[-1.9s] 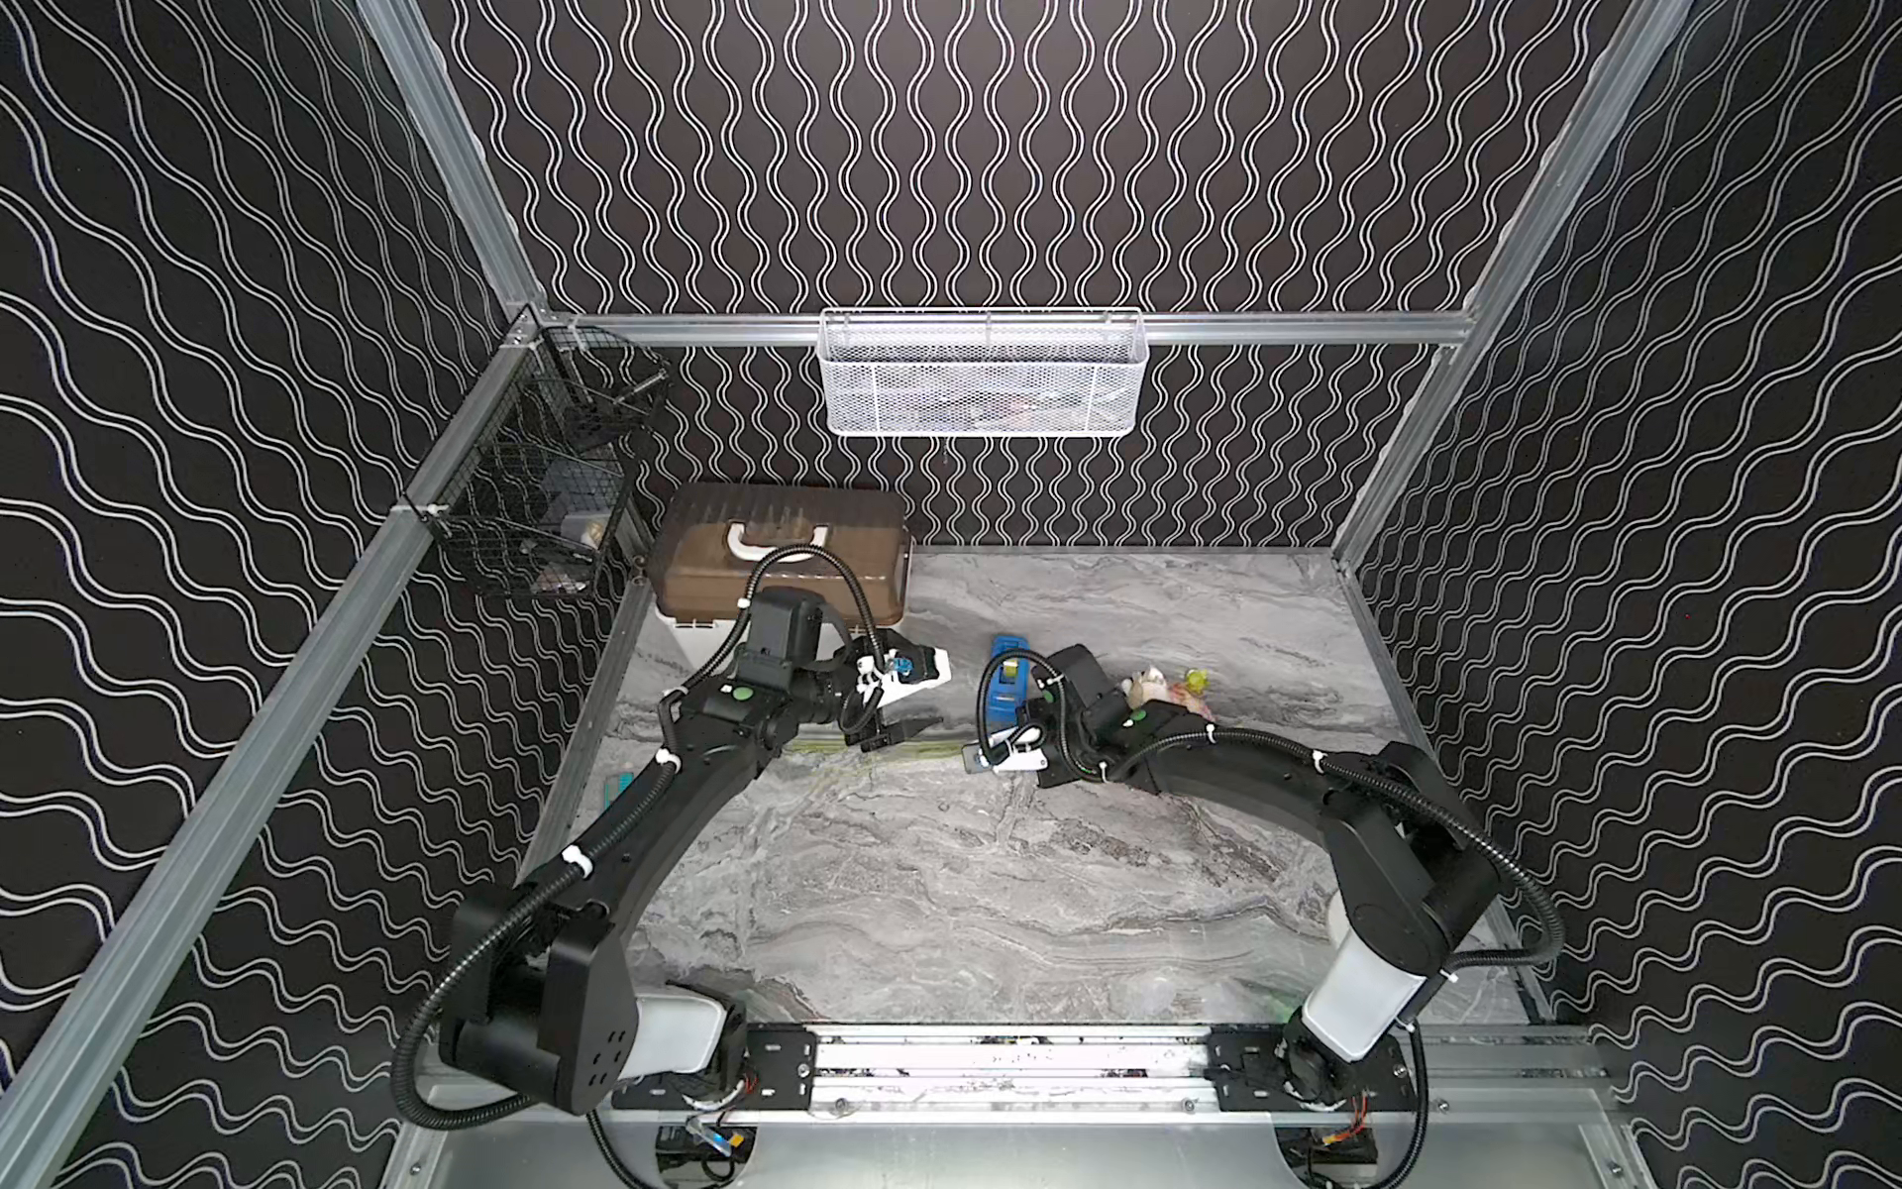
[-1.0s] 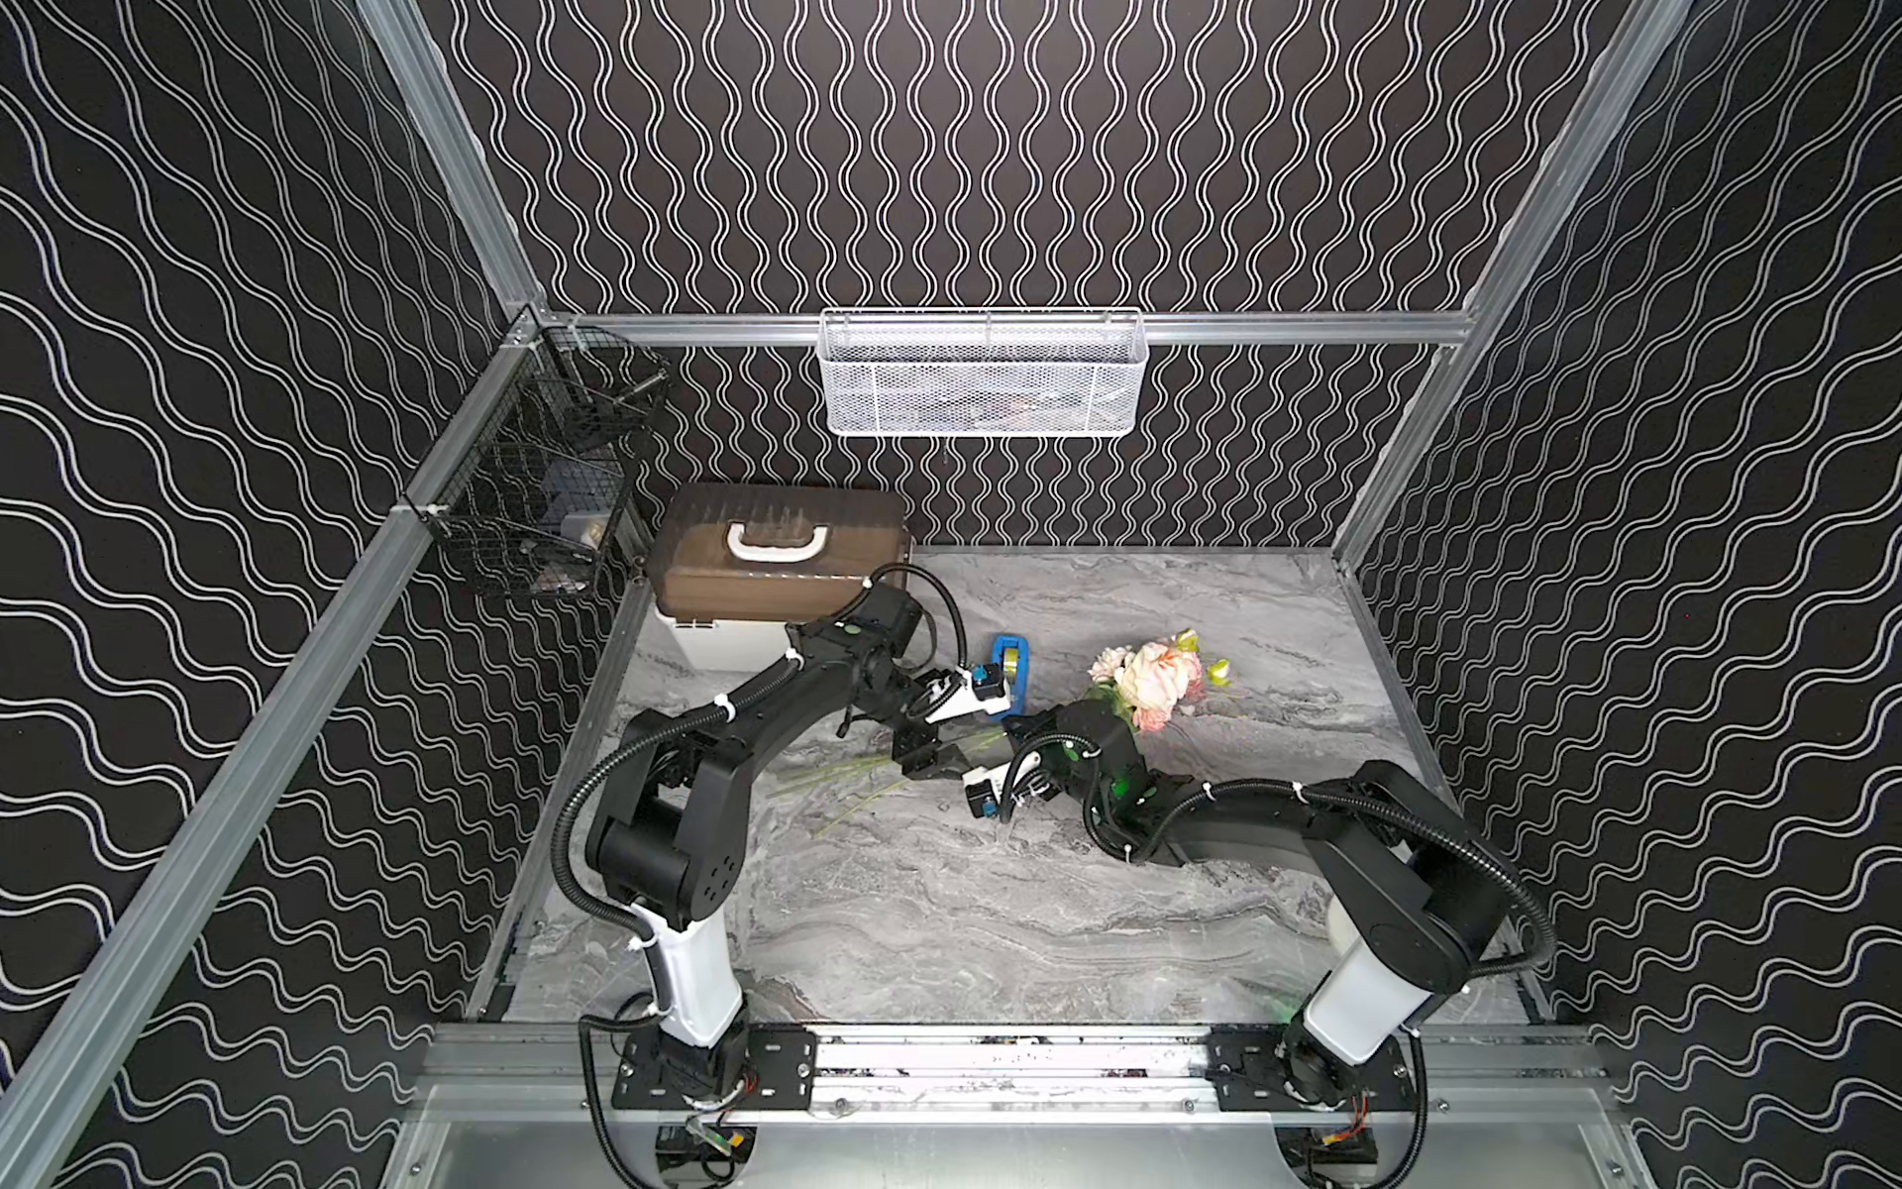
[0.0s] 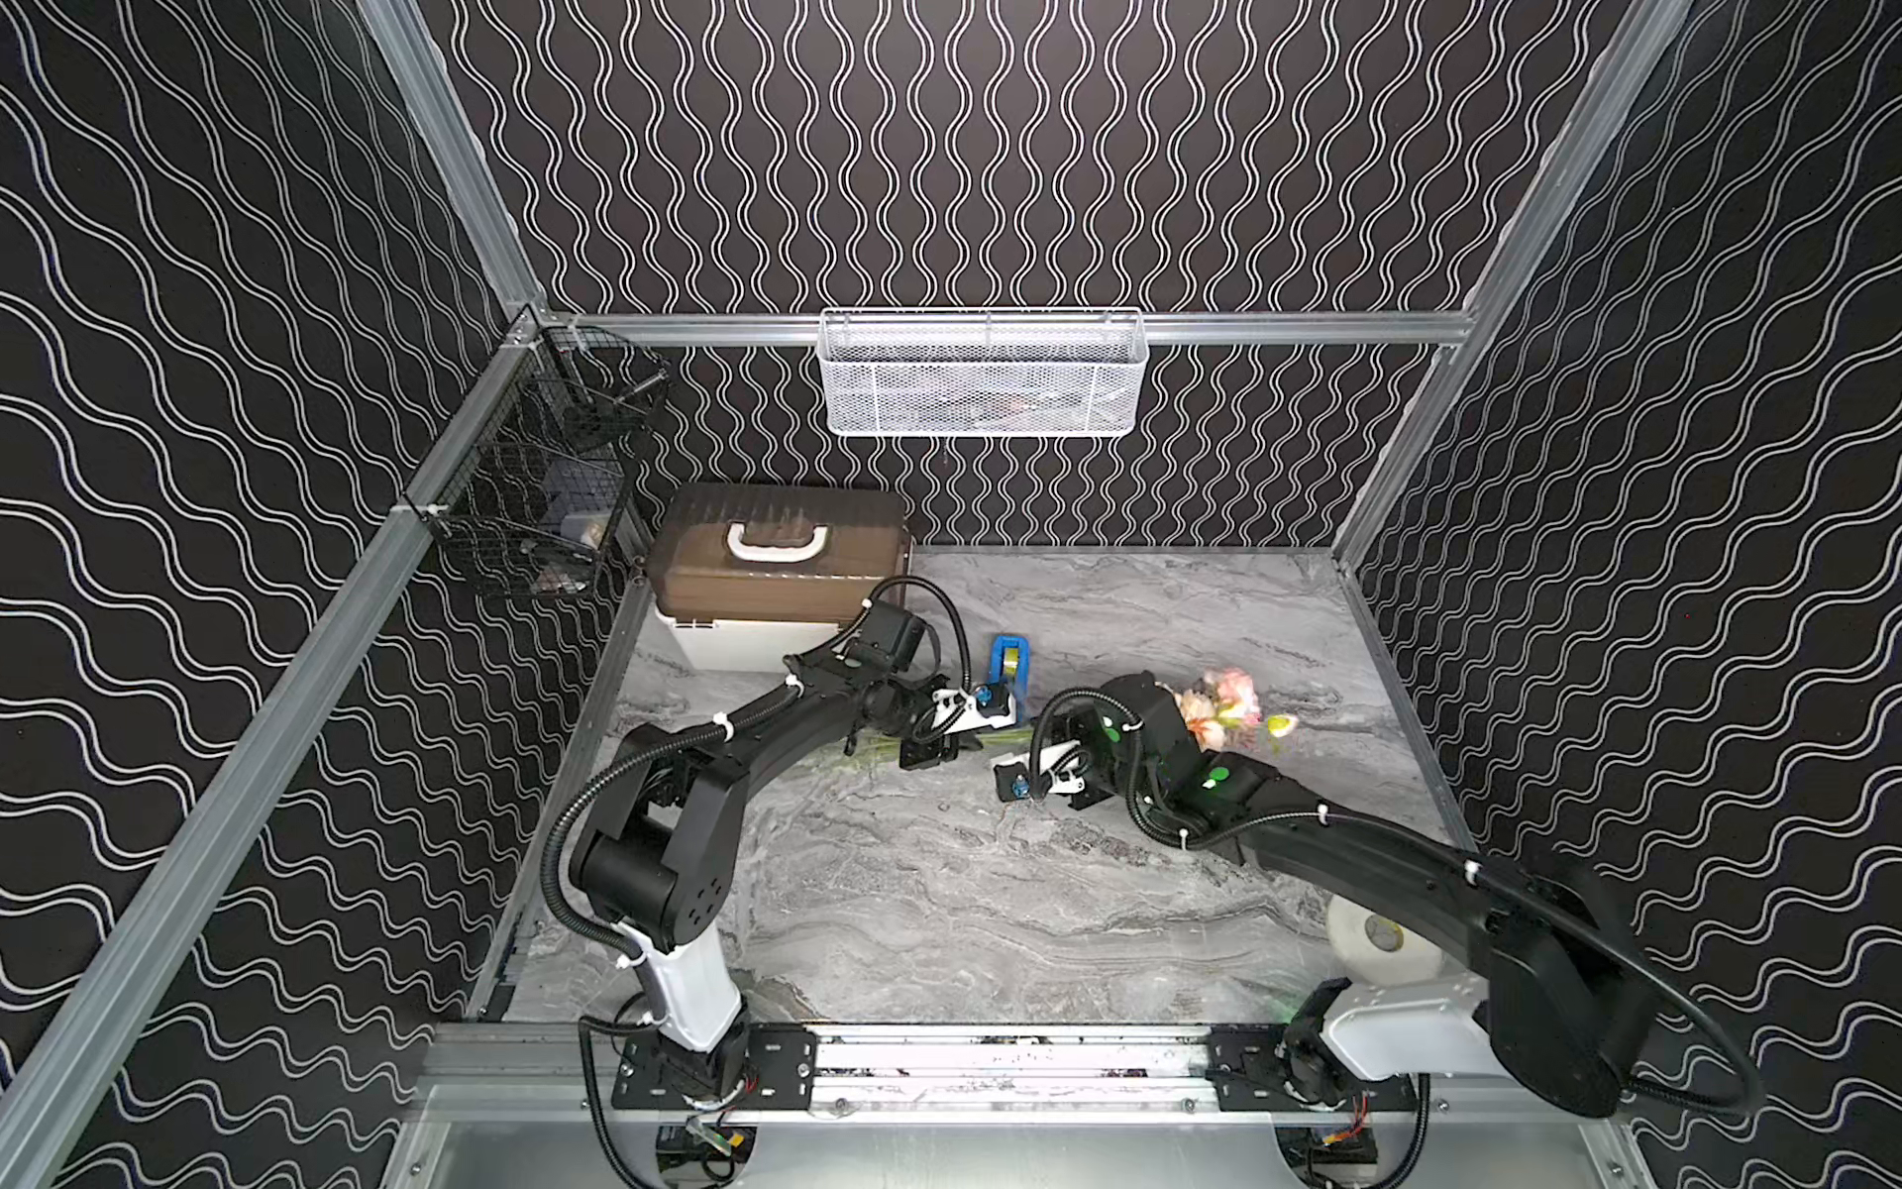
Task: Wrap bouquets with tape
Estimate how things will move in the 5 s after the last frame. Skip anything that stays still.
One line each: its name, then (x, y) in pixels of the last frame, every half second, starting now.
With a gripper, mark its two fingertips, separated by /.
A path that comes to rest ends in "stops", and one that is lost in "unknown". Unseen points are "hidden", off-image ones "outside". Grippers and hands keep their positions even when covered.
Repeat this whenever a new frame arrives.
pink flower bouquet: (1100, 725) (1072, 765) (1081, 784) (1078, 796) (1076, 803) (1074, 804) (1073, 806) (1073, 806) (1073, 809) (1073, 811) (1088, 791)
robot's left gripper: (979, 743)/(979, 748) (970, 749)/(970, 755) (965, 757)/(965, 763) (961, 774)/(960, 779) stops
robot's right gripper: (1036, 750)/(1033, 721) (1059, 744)/(1063, 709) (1030, 680)/(1056, 652) (1021, 688)/(1049, 677) (1023, 697)/(1044, 699) (1010, 705)/(1026, 709) (1006, 715)/(1018, 721) (1003, 718)/(1004, 719) (999, 712)/(1000, 712) (998, 736)/(999, 737) (1012, 715)/(1025, 722)

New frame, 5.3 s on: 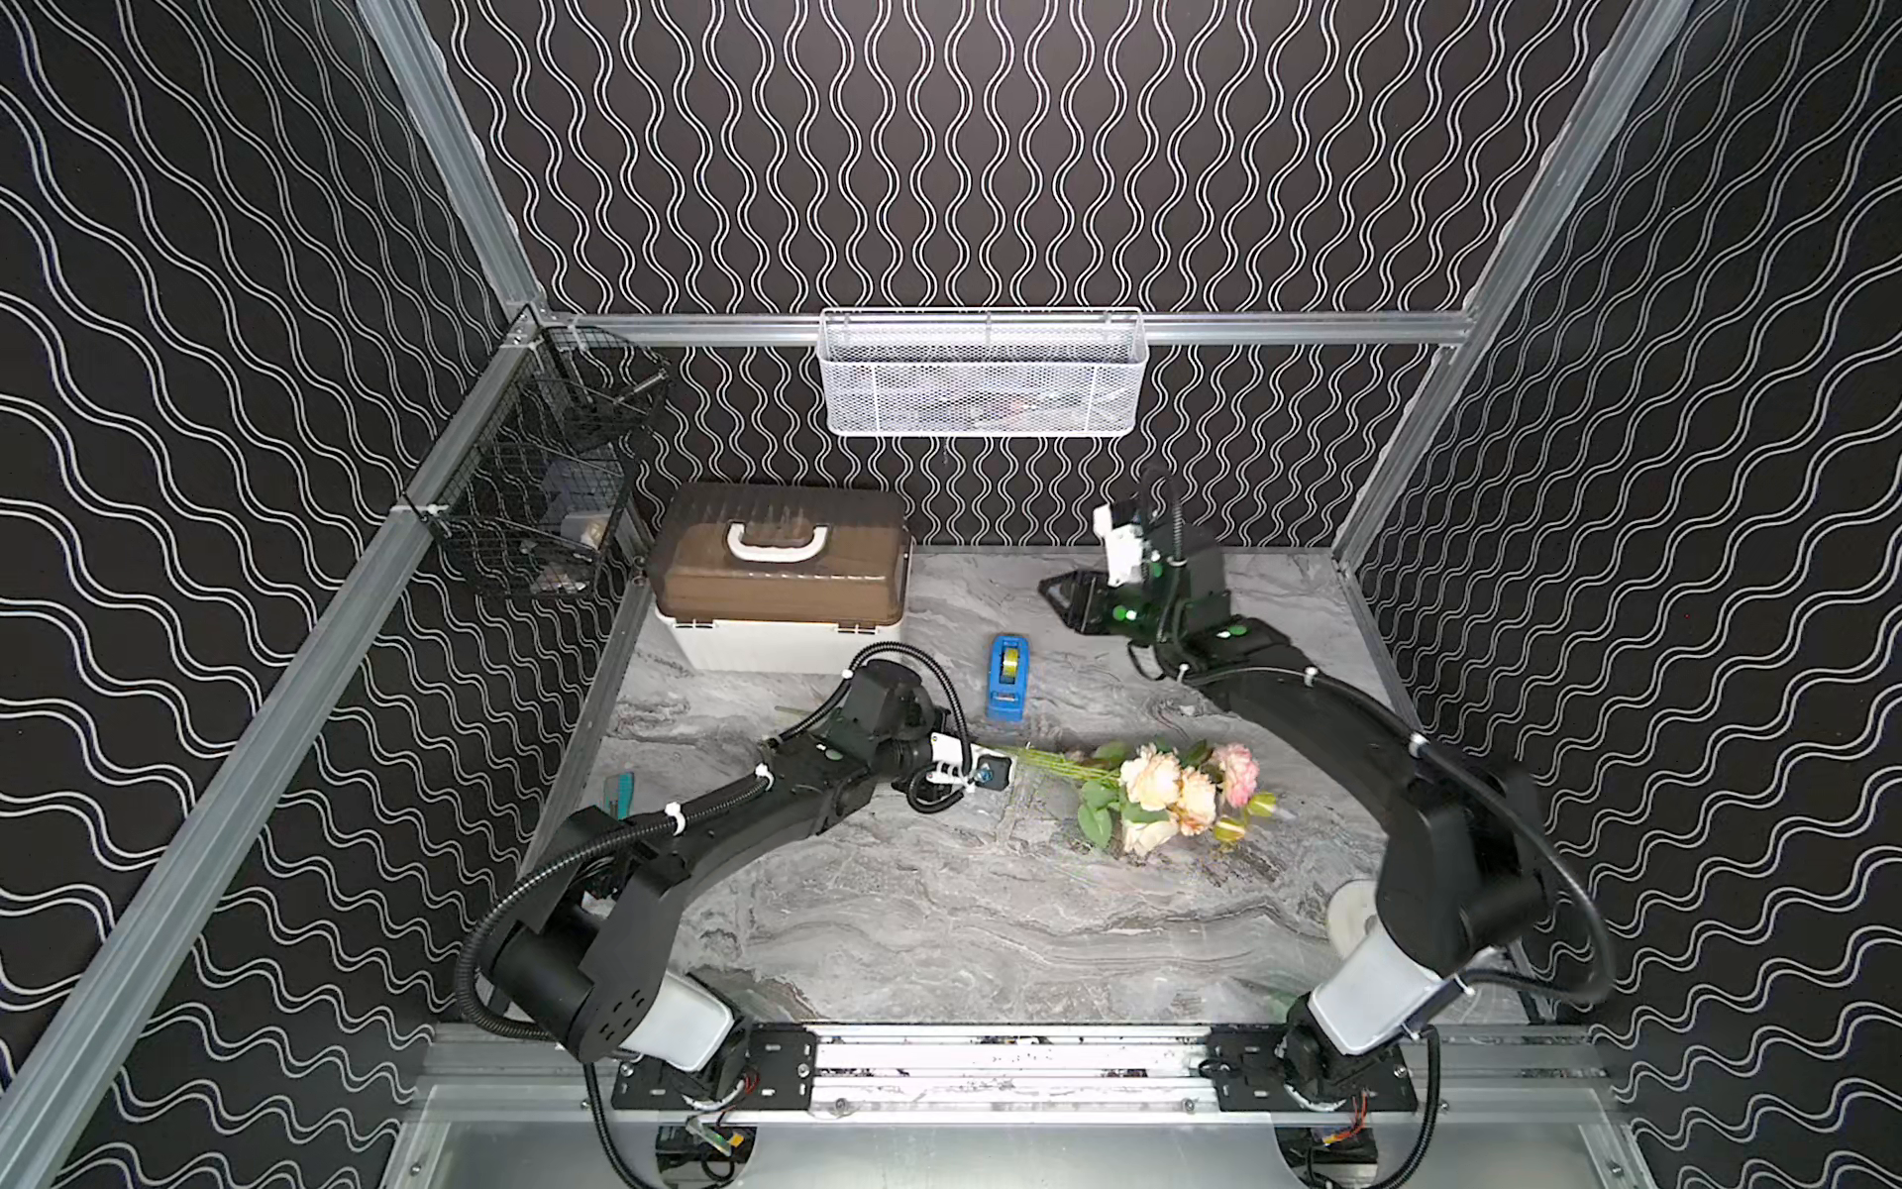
pink flower bouquet: (1097, 779) (1092, 734) (1087, 690) (1082, 645) (1082, 642) (1082, 639) (1082, 636) (1087, 643) stops
robot's left gripper: (973, 740)/(973, 745) (1002, 724)/(1004, 729) (981, 728)/(984, 732) (1001, 720)/(1005, 724) stops
robot's right gripper: (1040, 586)/(1059, 588) (1152, 557)/(1216, 526) (1105, 755)/(1131, 708) (1052, 752)/(1071, 715) (1014, 748)/(1033, 697) (1003, 763)/(1018, 711) (1002, 756)/(1024, 705) (1000, 757)/(1021, 704) (996, 745)/(1016, 687) (1002, 732)/(1010, 707) (1017, 711)/(1017, 710)

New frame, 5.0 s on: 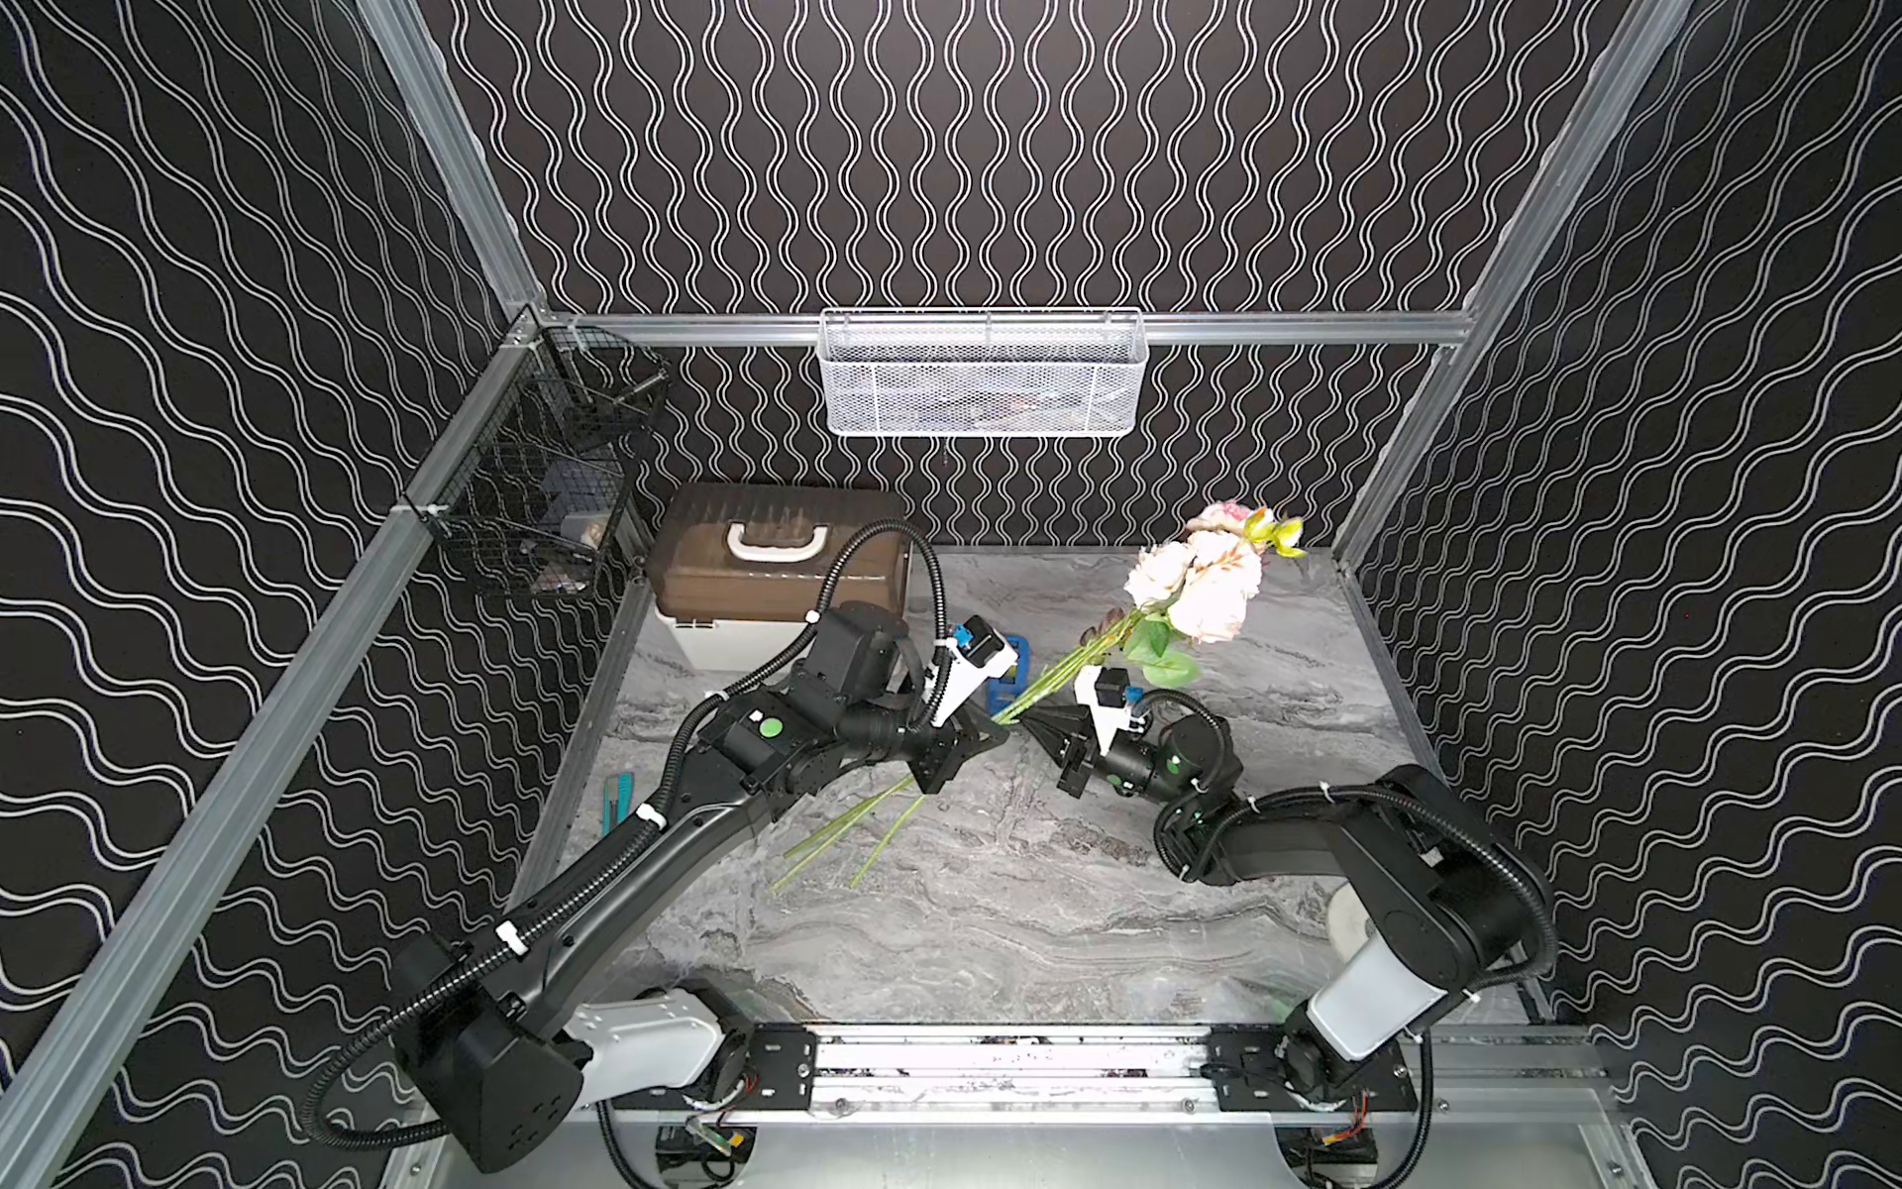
pink flower bouquet: (1091, 651) (1082, 666) (1074, 658) (1060, 672) (1055, 689) (1070, 717) (1080, 728) (1096, 724) (1092, 699) (1104, 683) (1115, 679)
robot's left gripper: (1003, 731)/(1006, 736) (998, 737)/(1001, 742) (986, 722)/(989, 726) (978, 729)/(981, 733) (989, 751)/(992, 756) (993, 761)/(996, 766) (995, 771)/(997, 776) (1005, 774)/(1007, 780) (1005, 759)/(1008, 764) stops
robot's right gripper: (1017, 711)/(1017, 710) (1033, 712)/(1034, 711) (1027, 749)/(1027, 748) (1013, 729)/(1013, 727) (1018, 685)/(1018, 684) (1017, 687)/(1021, 682) (1034, 662)/(1054, 639) (1075, 584)/(1115, 552) (1119, 648)/(1163, 605) (1060, 809)/(1081, 755) (1043, 742)/(1073, 696)

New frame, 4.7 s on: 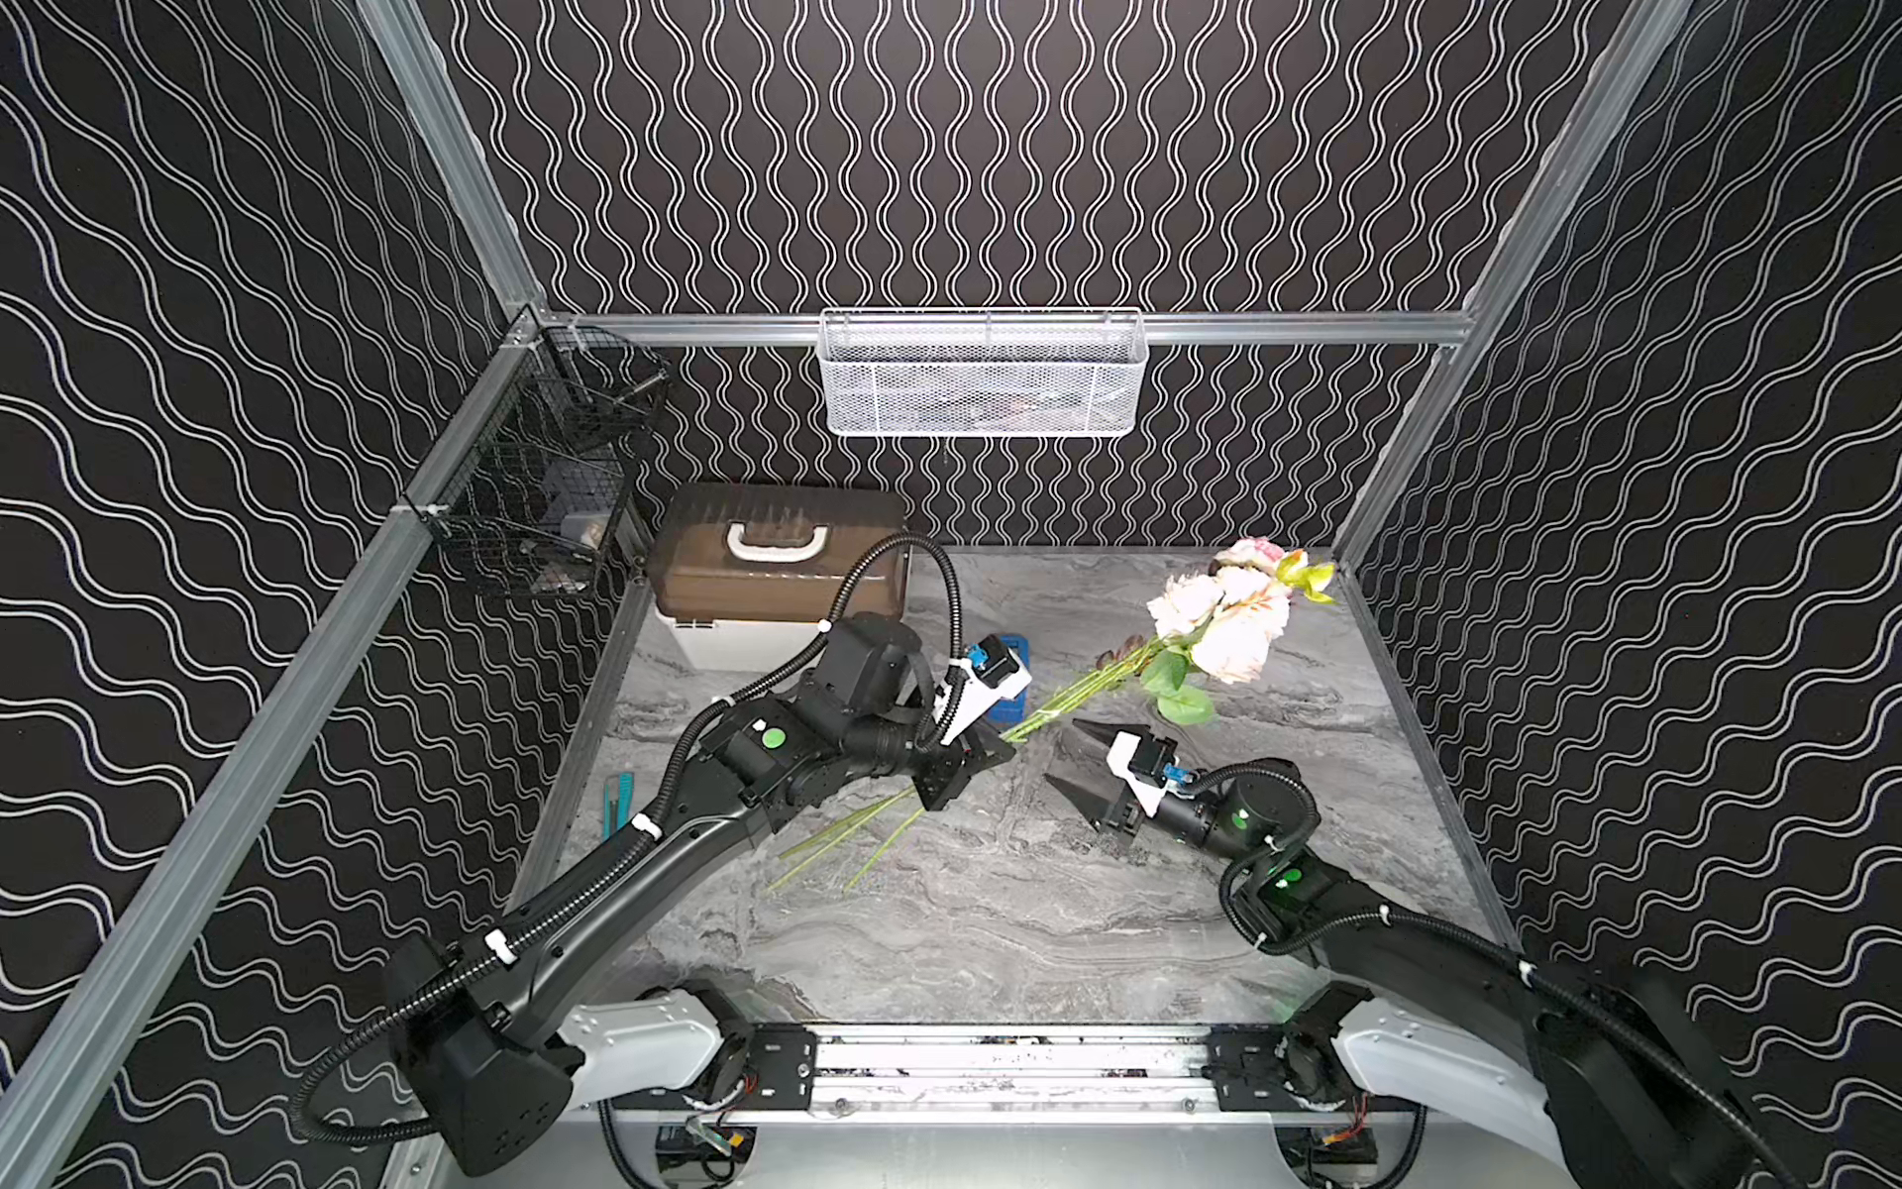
robot's right gripper: (1047, 773)/(1073, 724) (1038, 729)/(1066, 686) (1048, 711)/(1048, 710) (1044, 728)/(1045, 727) (1054, 768)/(1055, 767) (1040, 796)/(1070, 735) (1029, 753)/(1051, 710) (1044, 731)/(1046, 729) (1055, 760)/(1056, 757) (1030, 746)/(1032, 742) (1077, 740)/(1095, 715)

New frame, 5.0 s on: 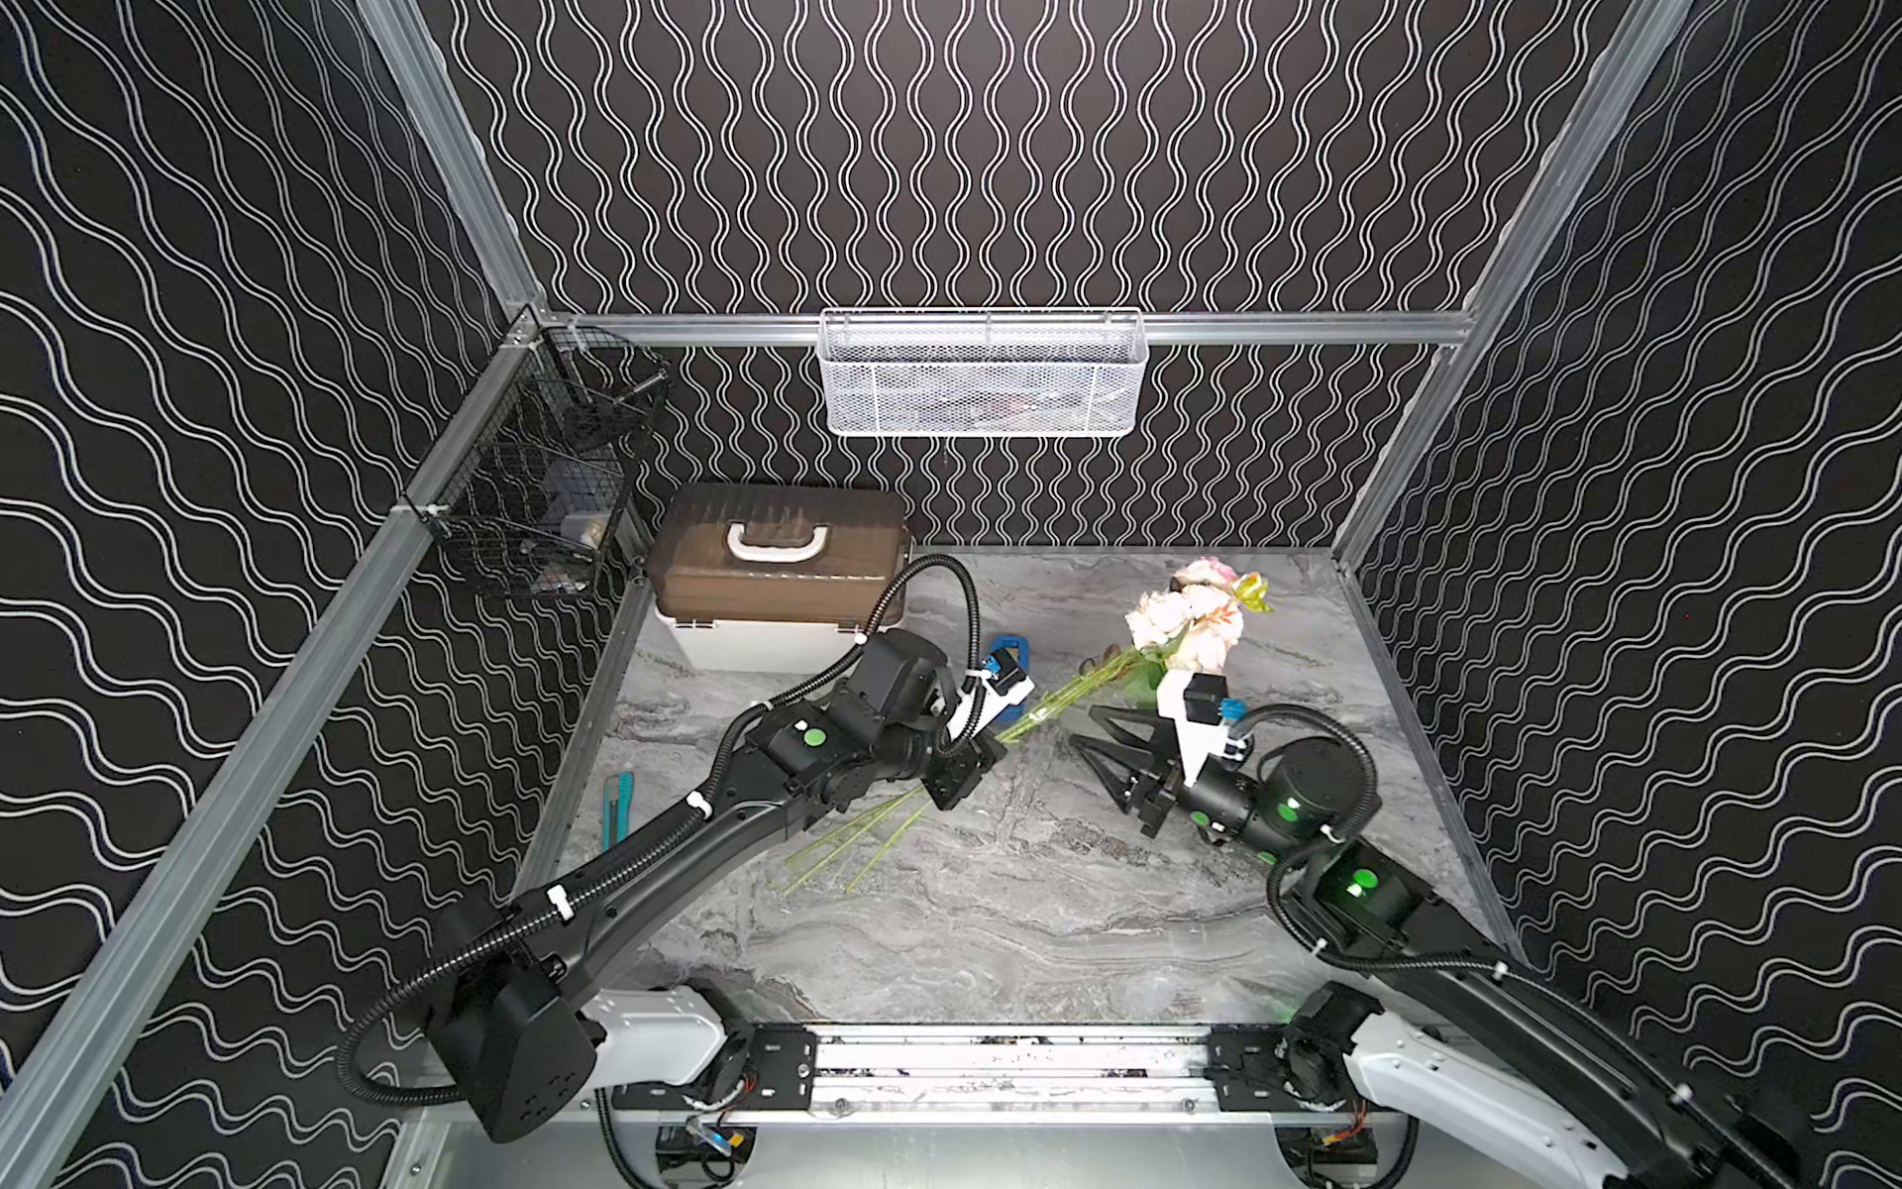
pink flower bouquet: (1079, 684) (1084, 652) (1077, 623) (1078, 615) (1093, 613) (1132, 618) (1137, 670) (1130, 692) stops
robot's left gripper: (1001, 749)/(1004, 753) (1001, 730)/(1005, 734) (1003, 722)/(1007, 726) (1007, 719)/(1010, 723) (1008, 716)/(1011, 720) (952, 682)/(1016, 738) (879, 660)/(959, 693) (861, 664)/(942, 692) (805, 669)/(890, 675) (726, 709)/(803, 697) (718, 729)/(790, 718)
robot's right gripper: (1072, 738)/(1089, 713) (1075, 734)/(1096, 730) (1036, 683)/(1051, 684) (1012, 673)/(1024, 672) (1020, 661)/(1022, 661) (1081, 685)/(1086, 686) (1126, 710)/(1130, 712) (1109, 711)/(1127, 718) (1149, 666)/(1201, 674) (1206, 707)/(1282, 712) (1220, 725)/(1289, 738)

